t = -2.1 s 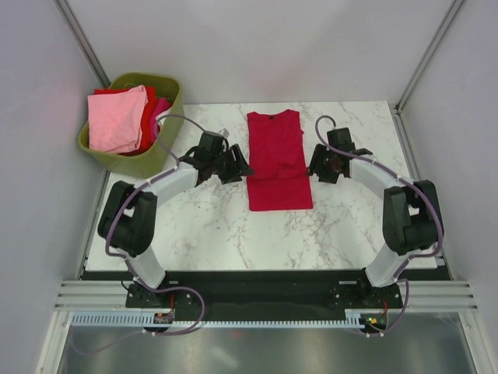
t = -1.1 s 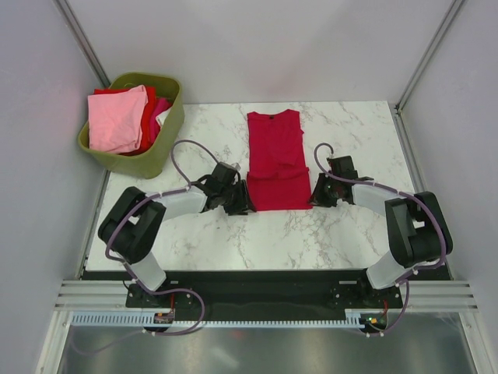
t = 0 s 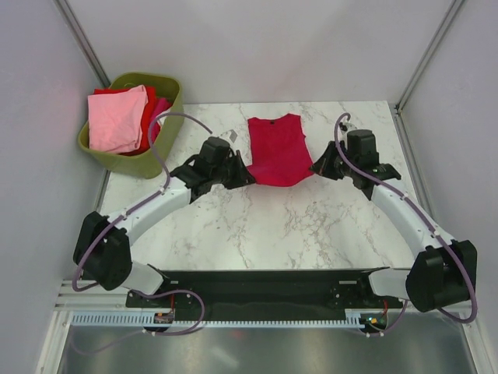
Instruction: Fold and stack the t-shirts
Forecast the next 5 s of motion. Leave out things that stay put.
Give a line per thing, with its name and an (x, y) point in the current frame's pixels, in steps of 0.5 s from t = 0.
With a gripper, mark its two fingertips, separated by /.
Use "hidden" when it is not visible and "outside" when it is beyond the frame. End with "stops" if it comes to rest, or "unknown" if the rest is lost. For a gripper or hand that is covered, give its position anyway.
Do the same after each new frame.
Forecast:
crimson t-shirt: (279, 152) (279, 183) (279, 190) stops
robot's left gripper: (255, 182)/(255, 182) (251, 228)/(252, 227) (233, 228)/(247, 226) (233, 210)/(246, 207) (241, 203)/(248, 201) (247, 200)/(247, 200) (248, 191)/(248, 191) stops
robot's right gripper: (310, 169)/(310, 169) (312, 212)/(318, 214) (313, 209)/(321, 212) (308, 195)/(316, 197) (304, 196)/(308, 197) (306, 196)/(306, 196) (307, 189)/(307, 189) (305, 191)/(309, 192) (305, 194)/(310, 195) (308, 194)/(308, 194) (309, 188)/(309, 188)

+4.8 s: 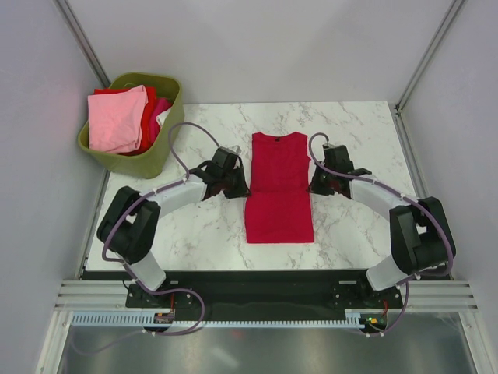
crimson t-shirt: (279, 189) (280, 189) (281, 188) (281, 188) (281, 189) (281, 189) (281, 189) (280, 187) (279, 185) (278, 182) (278, 175)
robot's left gripper: (250, 194)/(250, 194) (251, 191)/(251, 191) (254, 187)/(254, 187) (249, 193)/(256, 192) (245, 218)/(257, 218) (243, 244)/(253, 244) (248, 240)/(256, 240) (252, 237)/(252, 237) (252, 240)/(252, 240) (249, 209)/(249, 209) (250, 172)/(250, 172)
robot's right gripper: (308, 190)/(308, 190) (311, 189)/(311, 189) (314, 189)/(314, 189) (308, 189)/(319, 192) (311, 221)/(321, 223) (308, 242)/(315, 243) (309, 239)/(313, 240) (312, 239)/(312, 239) (313, 238)/(313, 238) (312, 200)/(312, 200) (313, 163)/(313, 163)

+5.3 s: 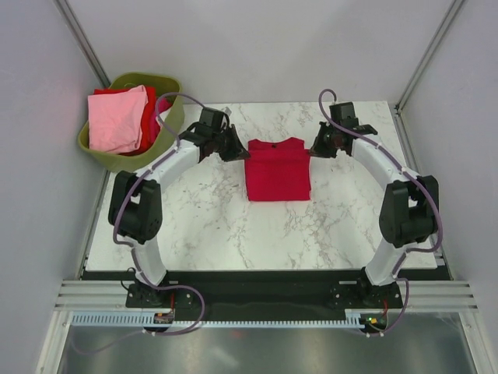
crimson t-shirt: (278, 171) (276, 162) (275, 161) (275, 161) (300, 157) (325, 153) (343, 150) (348, 150) (348, 150) (350, 150) (352, 151)
robot's left gripper: (249, 156)/(249, 156) (245, 137)/(256, 131) (238, 155)/(249, 149) (241, 150)/(249, 145) (240, 154)/(249, 150) (239, 155)/(248, 151) (238, 157)/(246, 152) (235, 153)/(244, 149) (232, 152)/(241, 148) (231, 153)/(240, 149) (224, 156)/(234, 153)
robot's right gripper: (310, 154)/(310, 154) (300, 137)/(312, 144) (301, 144)/(309, 148) (302, 147)/(308, 150) (305, 154)/(305, 154) (337, 150)/(337, 150) (375, 132)/(387, 141) (319, 138)/(324, 139) (311, 151)/(314, 151) (323, 161)/(325, 162) (324, 155)/(328, 155)

